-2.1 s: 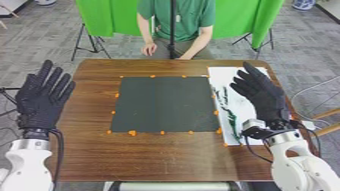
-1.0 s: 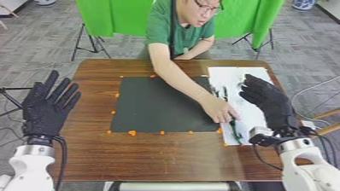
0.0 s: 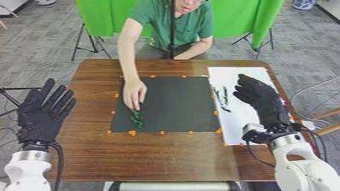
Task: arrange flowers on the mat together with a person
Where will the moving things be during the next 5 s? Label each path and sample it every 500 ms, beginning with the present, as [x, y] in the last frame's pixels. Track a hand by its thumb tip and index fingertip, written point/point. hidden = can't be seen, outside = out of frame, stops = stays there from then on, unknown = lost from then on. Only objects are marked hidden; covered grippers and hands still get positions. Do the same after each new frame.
olive branching sprig: hidden hidden hidden hidden hidden [281, 126] [281, 126] [281, 126] [281, 126] [263, 120] [233, 109]
left robot hand: [33, 90]/[51, 80] [33, 90]/[51, 80] [33, 90]/[51, 80] [33, 90]/[50, 81] [31, 90]/[49, 81] [28, 91]/[47, 81] [25, 92]/[43, 82] [26, 93]/[43, 84] [27, 93]/[45, 84] [30, 93]/[48, 84] [33, 94]/[51, 86]
right robot hand: [254, 86]/[240, 75] [254, 86]/[239, 76] [254, 87]/[239, 77] [253, 88]/[239, 77] [271, 89]/[261, 73] [283, 92]/[282, 73] [276, 102]/[297, 91] [278, 115]/[298, 105] [281, 127]/[296, 119] [266, 125]/[276, 117] [239, 113]/[246, 105]
human hand on the left: [142, 102]/[138, 109] [142, 99]/[133, 105] [141, 95]/[129, 102] [141, 92]/[124, 98] [158, 72]/[149, 77] [172, 56]/[170, 61] stops

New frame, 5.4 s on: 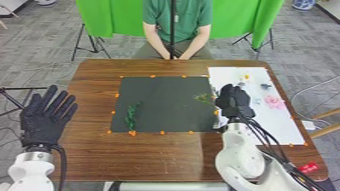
olive branching sprig: [208, 100] [181, 99] [170, 111] [164, 117] [165, 117] [164, 116] stops
left robot hand: [36, 95]/[54, 86] [41, 92]/[58, 84] [45, 89]/[62, 80] [43, 88]/[61, 79] [40, 91]/[58, 82] [42, 93]/[59, 85] [43, 95]/[60, 87] [44, 95]/[61, 88] [39, 97]/[57, 89] [36, 96]/[54, 87] [32, 95]/[50, 85]
right robot hand: [216, 102]/[220, 94] [187, 99]/[192, 91] [173, 104]/[180, 97] [169, 105]/[177, 99] [174, 112]/[182, 105] [172, 123]/[179, 113] [165, 126]/[172, 114] [164, 127]/[170, 115] [170, 116]/[183, 106] [211, 94]/[207, 82] [240, 76]/[231, 60]
human hand on the left: [172, 56]/[170, 61] [172, 56]/[170, 61] [172, 56]/[170, 61] [172, 56]/[170, 61] [172, 56]/[170, 61] [172, 56]/[170, 61] [172, 56]/[170, 61] [172, 56]/[170, 61] [170, 54]/[169, 60] [138, 49]/[139, 54] [186, 83]/[190, 85]

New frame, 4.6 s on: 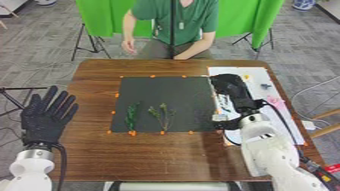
dark green forked sprig: [222, 98] [222, 98] [224, 97] [188, 114] stops
small white flower: hidden [241, 101] [241, 101] [241, 101] [241, 101] [241, 101] [241, 101] [241, 102] [242, 104] [205, 102] [146, 101]
left robot hand: [36, 95]/[54, 87] [31, 94]/[49, 85] [31, 93]/[49, 84] [32, 93]/[50, 84] [32, 93]/[51, 83] [31, 93]/[49, 83] [28, 94]/[45, 84] [27, 94]/[44, 83] [27, 93]/[44, 83] [26, 94]/[44, 85] [30, 96]/[47, 87]
right robot hand: [217, 91]/[210, 78] [243, 73]/[235, 57] [268, 66]/[263, 48] [283, 69]/[278, 49] [276, 76]/[274, 59] [256, 88]/[253, 74] [241, 101]/[239, 86] [240, 105]/[239, 94] [241, 107]/[241, 99] [206, 105]/[204, 97] [148, 103]/[143, 96]
human hand on the left: [133, 48]/[135, 53] [194, 89]/[199, 90] [221, 100]/[227, 98] [188, 110]/[186, 116] [174, 93]/[171, 98] [156, 51]/[154, 57] [169, 58]/[167, 62] stops

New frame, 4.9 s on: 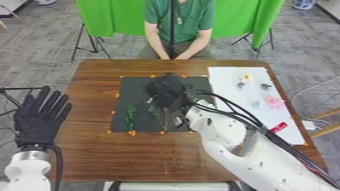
small white flower: [151, 100] [127, 108] [120, 109] [118, 111] [120, 114] [121, 116] stops
left robot hand: [29, 96]/[46, 87] [31, 97]/[48, 89] [41, 92]/[57, 84] [42, 90]/[58, 82] [40, 91]/[57, 83] [38, 93]/[55, 85] [36, 95]/[53, 86] [34, 96]/[52, 88] [30, 95]/[47, 87] [25, 95]/[43, 86] [22, 94]/[40, 85]
right robot hand: [154, 102]/[149, 94] [128, 106]/[122, 100] [121, 108]/[114, 97] [120, 109]/[112, 99] [120, 112]/[111, 102] [120, 114]/[112, 105] [120, 108]/[115, 97] [120, 101]/[117, 86] [165, 90]/[164, 74] [211, 80]/[212, 62] [248, 72]/[250, 53]
human hand on the left: [170, 58]/[168, 62] [170, 58]/[168, 62] [170, 58]/[168, 62] [170, 58]/[168, 62] [170, 58]/[168, 62] [170, 58]/[168, 62] [170, 58]/[168, 62] [170, 57]/[168, 62] [188, 74]/[190, 75] [207, 91]/[212, 88] [230, 104]/[239, 99]

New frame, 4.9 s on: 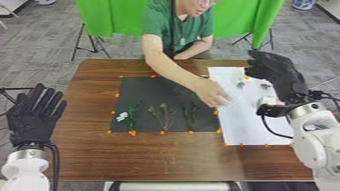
pale blue flower: [256, 104] [247, 101] [199, 91] [150, 96] [138, 97] stops
pink flower: [275, 102] [275, 102] [275, 102] [275, 102] [275, 102] [275, 102] [275, 102] [274, 103] [262, 100] [220, 89] [169, 95]
left robot hand: [22, 94]/[40, 85] [22, 94]/[40, 84] [21, 92]/[40, 83] [21, 91]/[40, 82] [21, 92]/[40, 82] [21, 93]/[40, 83] [21, 94]/[40, 83] [22, 94]/[41, 84] [23, 94]/[42, 84] [24, 94]/[44, 84] [31, 92]/[50, 83]
right robot hand: [248, 72]/[250, 53] [248, 74]/[253, 54] [253, 75]/[259, 55] [261, 73]/[268, 53] [266, 74]/[274, 55] [262, 83]/[270, 71] [263, 98]/[273, 88] [266, 105]/[274, 96] [259, 102]/[262, 94] [220, 91]/[222, 83] [170, 95]/[168, 86]
human hand on the left: [222, 104]/[230, 99] [246, 100]/[254, 95] [197, 91]/[201, 89] [150, 94]/[150, 98] [140, 50]/[137, 56] [164, 52]/[161, 57] [170, 56]/[168, 61] stops

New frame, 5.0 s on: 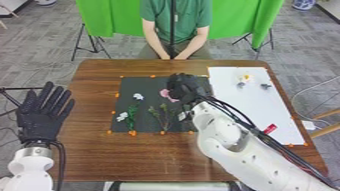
pink flower: [169, 95] [156, 106] [156, 110] stops
small dark grey flower: [241, 85] [241, 85] [241, 85] [241, 85] [241, 85] [241, 85] [241, 85] [241, 85] [241, 85] [236, 86] [202, 98]
left robot hand: [31, 92]/[50, 83] [36, 92]/[54, 83] [37, 93]/[55, 84] [37, 92]/[56, 84] [33, 92]/[52, 83] [24, 95]/[43, 85] [21, 96]/[40, 85] stops
right robot hand: [170, 95]/[168, 86] [158, 105]/[155, 94] [156, 109]/[155, 98] [156, 110]/[154, 96] [171, 84]/[171, 69] [232, 67]/[225, 51] [280, 70]/[271, 56] [299, 76]/[287, 62] [321, 83]/[308, 71] [295, 81]/[282, 68] [271, 71]/[258, 58]
human hand on the left: [170, 57]/[168, 62] [170, 57]/[168, 62] [170, 57]/[168, 62] [170, 57]/[168, 62] [170, 57]/[168, 62] [170, 57]/[168, 62] [164, 55]/[162, 59] [135, 45]/[135, 49] [180, 70]/[185, 68] [221, 84]/[225, 81] [202, 97]/[207, 95]

